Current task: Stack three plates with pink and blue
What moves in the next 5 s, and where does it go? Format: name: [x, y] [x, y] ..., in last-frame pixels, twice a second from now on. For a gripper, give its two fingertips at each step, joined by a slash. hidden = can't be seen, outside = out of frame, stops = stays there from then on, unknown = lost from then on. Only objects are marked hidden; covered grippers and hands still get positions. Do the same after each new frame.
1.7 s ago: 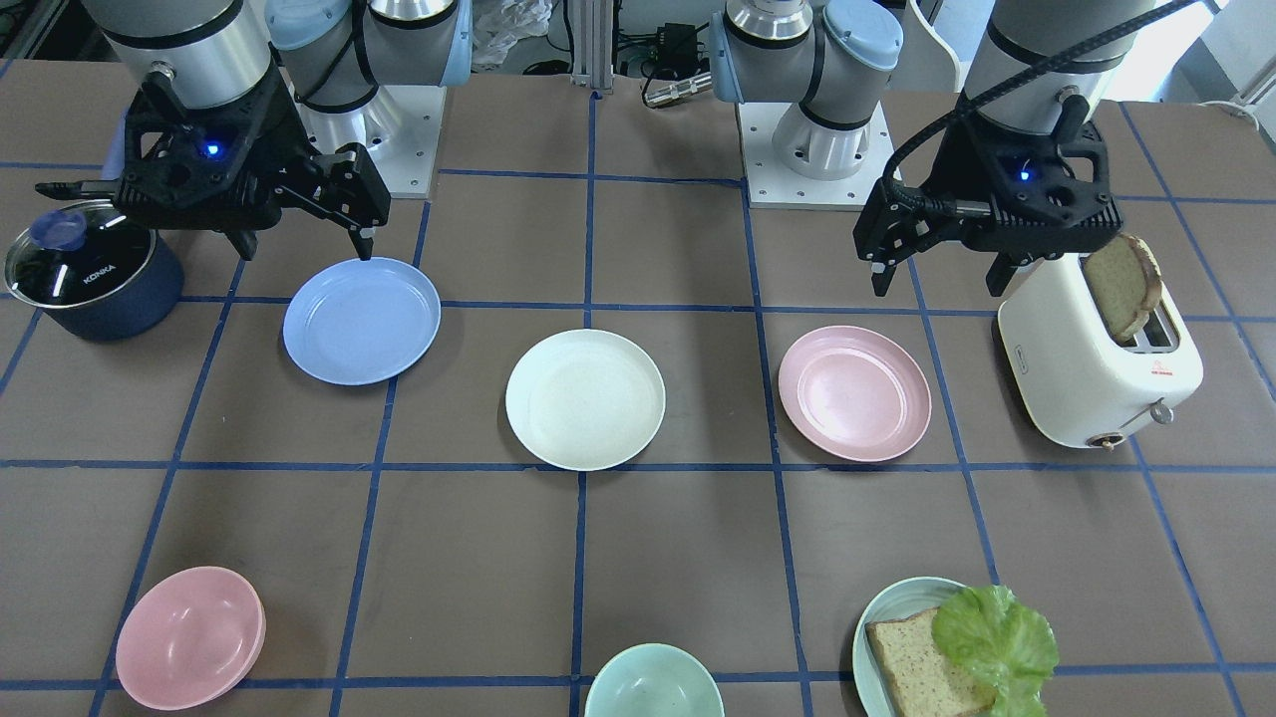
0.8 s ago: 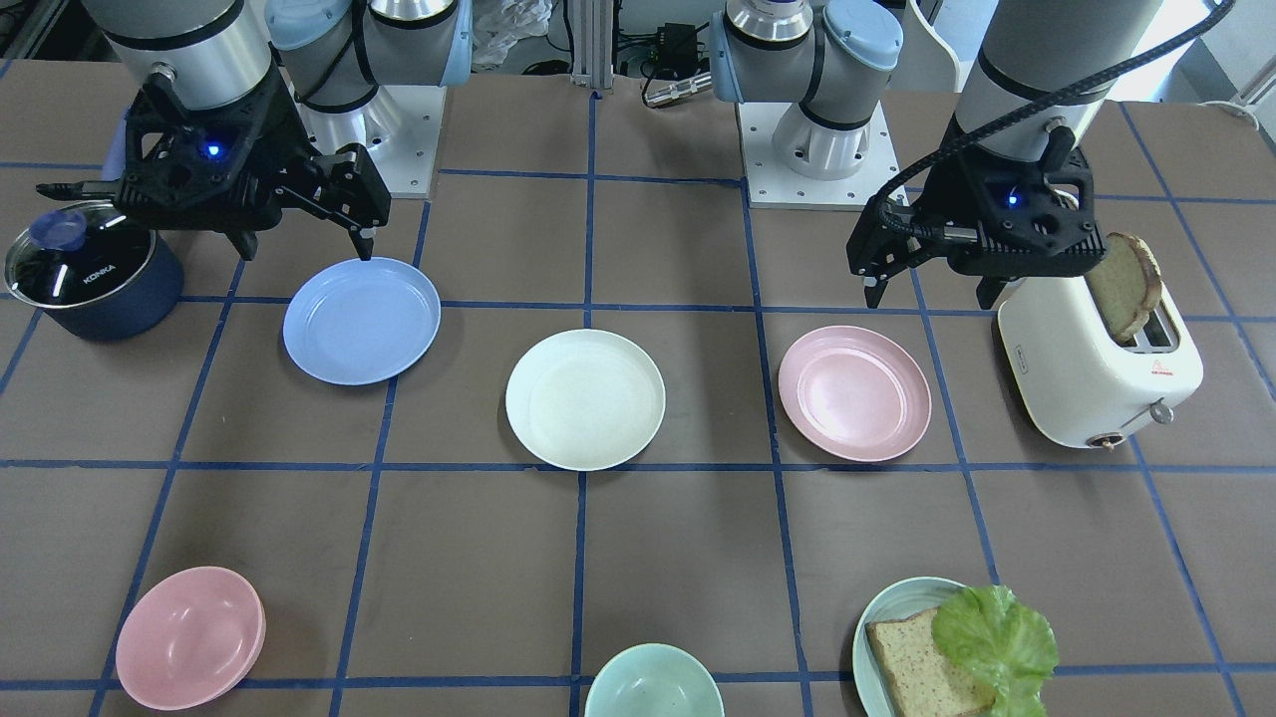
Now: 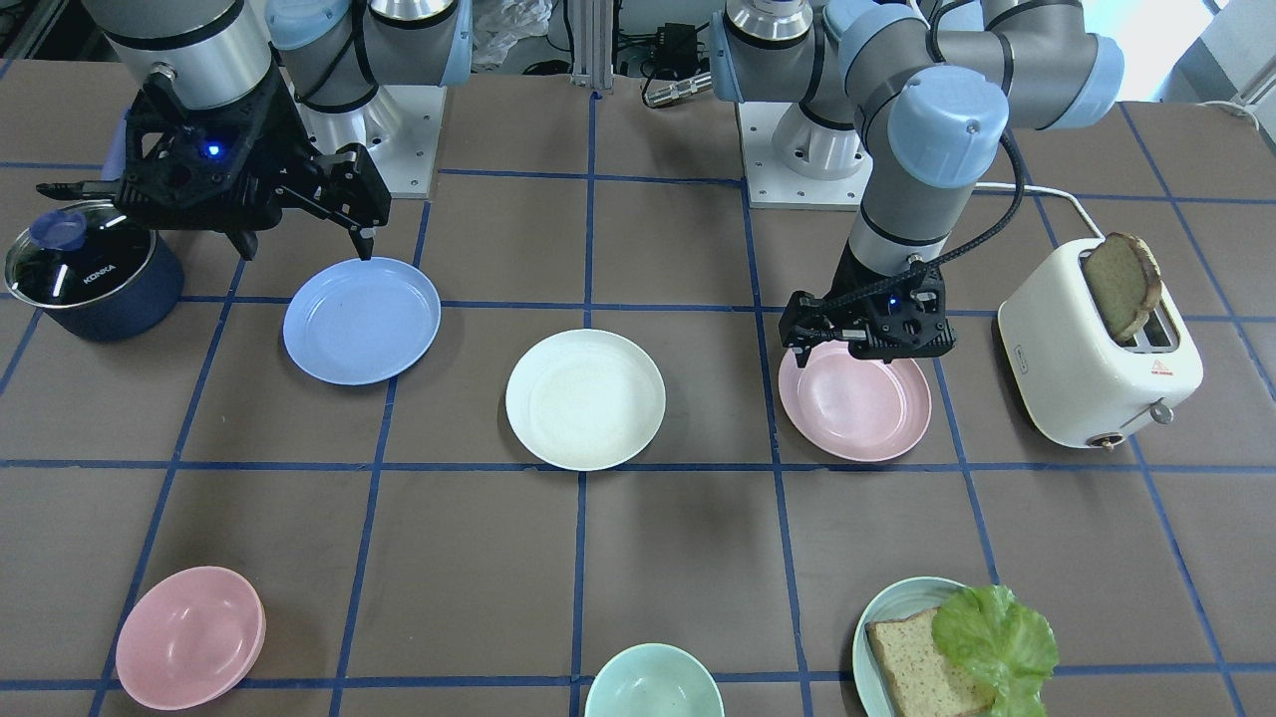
pink plate: [853, 392] [853, 392] [853, 392] [854, 393] [858, 399] [861, 404] [854, 418] [802, 430] [740, 430] [679, 416] [645, 404]
robot's left gripper: [880, 358]/[802, 362] [840, 358]/[771, 366] [820, 364]/[763, 371] [807, 376]/[767, 380] [792, 393]/[781, 393] [789, 405]/[784, 405] [781, 413]/[777, 413] [728, 416]/[725, 416] [656, 416]/[652, 415] [603, 402]/[600, 401] [565, 395]/[562, 395]
robot's right gripper: [366, 255]/[261, 256] [363, 258]/[258, 258] [361, 261]/[256, 259] [364, 265]/[260, 264] [365, 274]/[263, 273] [340, 285]/[238, 284] [272, 298]/[177, 300] [254, 314]/[169, 317] [305, 318]/[234, 318] [320, 316]/[267, 316] [310, 316]/[285, 317]

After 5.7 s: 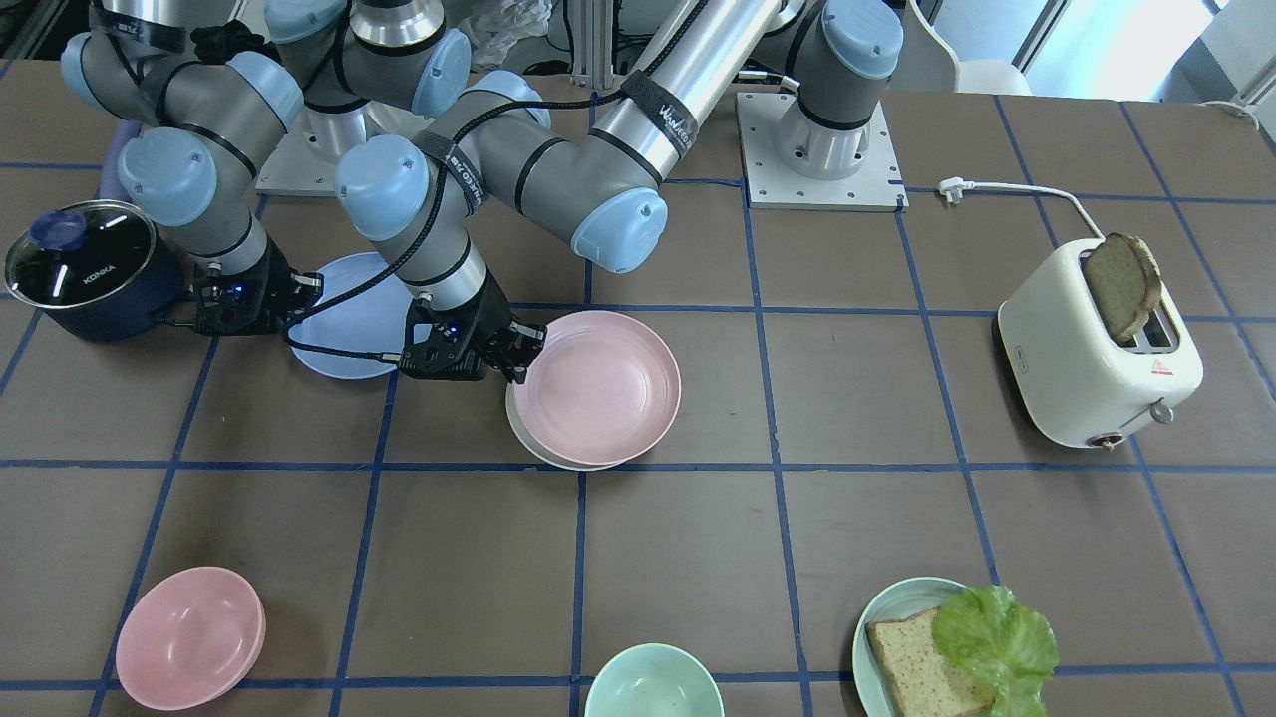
blue plate: [363, 315] [341, 328] [319, 342] [300, 353] [293, 355] [299, 352] [318, 344] [400, 340] [498, 344] [592, 351] [592, 369]
robot's left gripper: [522, 382]/[519, 382] [523, 377]/[520, 377] [519, 382]/[516, 382] [515, 390]/[512, 390] [516, 395]/[512, 395] [537, 386]/[487, 388] [553, 375]/[478, 376] [644, 397]/[556, 398] [812, 410]/[714, 410] [923, 370]/[823, 368] [945, 343]/[848, 332]
robot's right gripper: [300, 320]/[294, 320] [283, 327]/[276, 327] [244, 338]/[240, 338] [221, 347]/[217, 347] [213, 350]/[209, 350] [208, 350]/[203, 350] [234, 344]/[230, 344] [310, 344]/[306, 345] [444, 340]/[440, 341] [515, 354]/[511, 355] [520, 369]/[517, 370]

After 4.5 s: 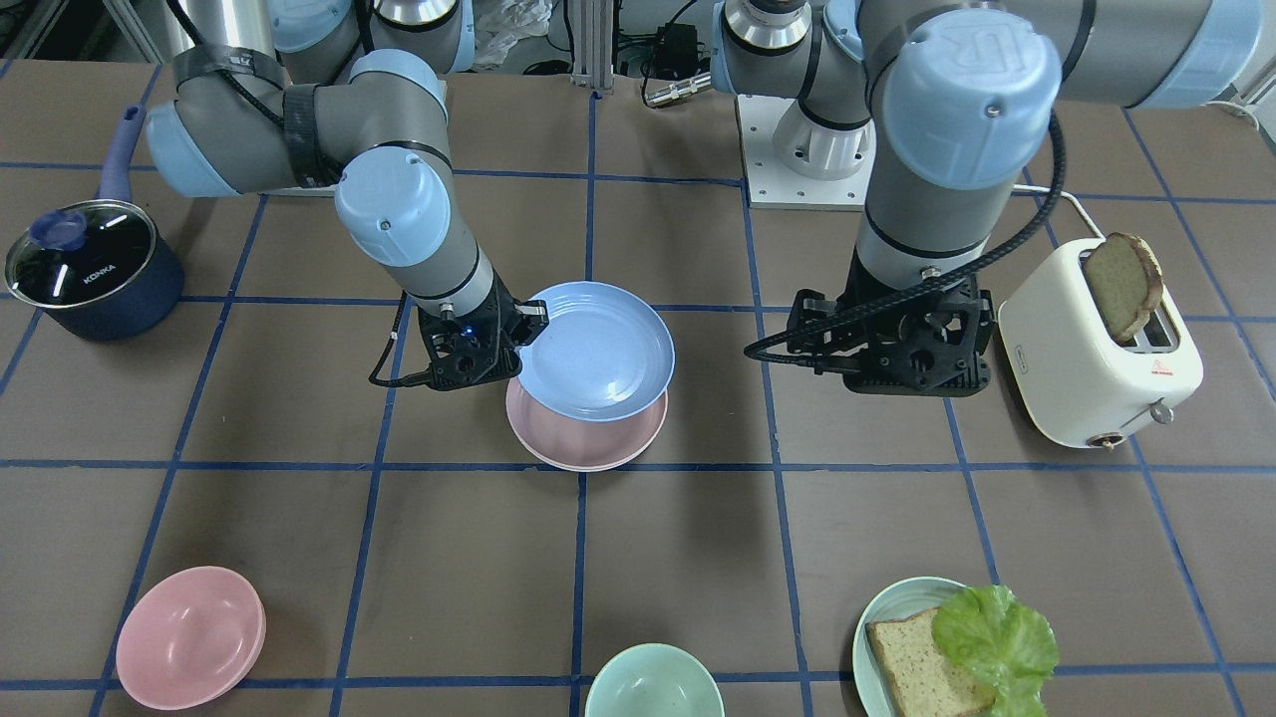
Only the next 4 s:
blue plate: [592, 351] [592, 368] [592, 382] [589, 386] stops
robot's left gripper: [921, 371]/[820, 369] [945, 344]/[848, 334] [921, 312]/[826, 291] [915, 299]/[821, 274] [927, 316]/[831, 294] [932, 314]/[835, 297] [933, 314]/[837, 305] [938, 313]/[842, 305] [953, 313]/[857, 307]
robot's right gripper: [514, 354]/[511, 355] [520, 368]/[517, 369] [525, 382]/[508, 386] [523, 379]/[450, 393] [431, 329]/[332, 336] [329, 205]/[218, 208] [314, 205]/[198, 210] [314, 236]/[204, 240] [315, 239]/[198, 243]

